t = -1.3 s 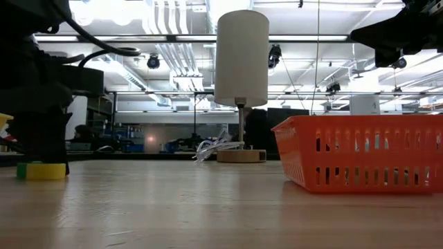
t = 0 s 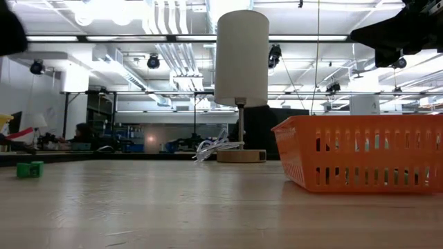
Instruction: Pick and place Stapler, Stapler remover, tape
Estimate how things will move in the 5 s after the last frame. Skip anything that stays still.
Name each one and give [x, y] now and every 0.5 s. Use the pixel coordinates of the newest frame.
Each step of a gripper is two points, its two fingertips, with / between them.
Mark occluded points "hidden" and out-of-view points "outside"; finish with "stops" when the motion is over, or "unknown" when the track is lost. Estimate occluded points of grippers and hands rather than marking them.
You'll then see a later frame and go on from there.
small green stapler: [30, 169] [30, 169] [30, 169] [30, 169] [30, 169] [30, 169] [30, 169] [29, 170] [46, 166] [35, 131] hidden
robot's left gripper: outside outside outside outside [8, 80]/outside [7, 116]/outside [23, 155]/[5, 163] [22, 169]/[11, 175] [33, 168]/[33, 169] [18, 141]/[18, 141] outside

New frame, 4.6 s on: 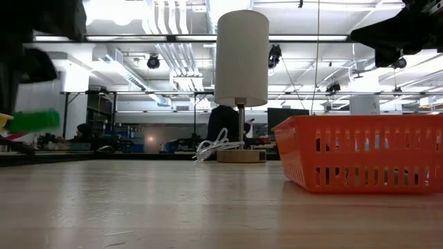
robot's left gripper: [2, 123]/[2, 123] outside outside [113, 72]/[113, 72] [107, 46]/[107, 46] [100, 42]/[100, 41] [101, 46]/[100, 45] stops

